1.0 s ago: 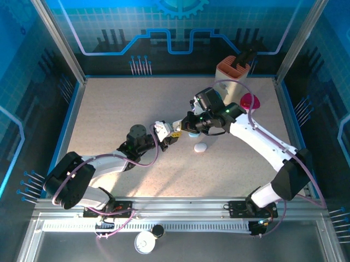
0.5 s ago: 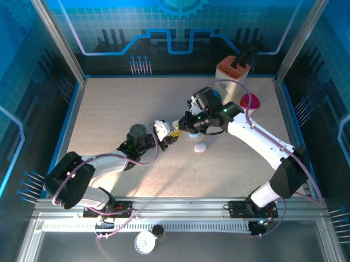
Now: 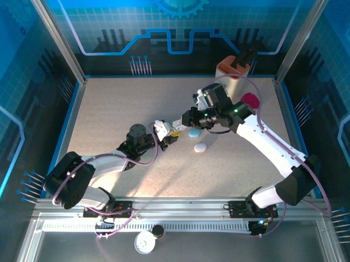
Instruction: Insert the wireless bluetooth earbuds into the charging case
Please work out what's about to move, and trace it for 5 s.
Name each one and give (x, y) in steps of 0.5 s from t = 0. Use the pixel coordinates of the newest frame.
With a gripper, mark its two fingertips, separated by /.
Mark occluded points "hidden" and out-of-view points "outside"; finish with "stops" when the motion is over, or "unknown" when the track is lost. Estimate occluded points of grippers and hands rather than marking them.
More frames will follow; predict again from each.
white earbud charging case: (179, 127) (178, 127) (179, 128) (179, 130) (178, 132) (178, 141) (178, 141) (178, 142) (191, 135) (197, 145) (198, 154)
robot's left gripper: (179, 129)/(181, 132) (179, 129)/(180, 132) (179, 130)/(180, 133) (178, 133)/(179, 136) (177, 133)/(179, 136) (178, 142)/(178, 146) (178, 143)/(178, 146) (178, 140)/(179, 150) (172, 131)/(178, 151) (170, 133)/(177, 152) (171, 138)/(176, 157)
robot's right gripper: (182, 122)/(185, 123) (176, 126)/(177, 126) (177, 117)/(183, 118) (178, 123)/(181, 123) (184, 125)/(189, 124) (188, 146)/(189, 131) (182, 149)/(181, 139) (183, 145)/(183, 142) (192, 139)/(194, 137) (200, 147)/(202, 147) (198, 159)/(200, 160)

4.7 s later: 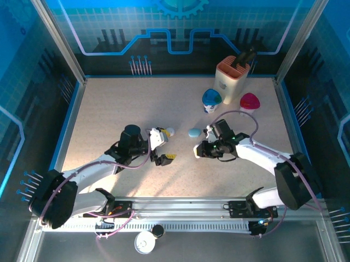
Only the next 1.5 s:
white earbud charging case: (198, 151) (199, 156) stops
robot's left gripper: (170, 136)/(176, 155) (171, 139)/(176, 157) (152, 122)/(165, 136) (122, 124)/(140, 127)
robot's right gripper: (198, 153)/(200, 154) (196, 157)/(205, 158) (213, 124)/(231, 124) (226, 125)/(245, 123)

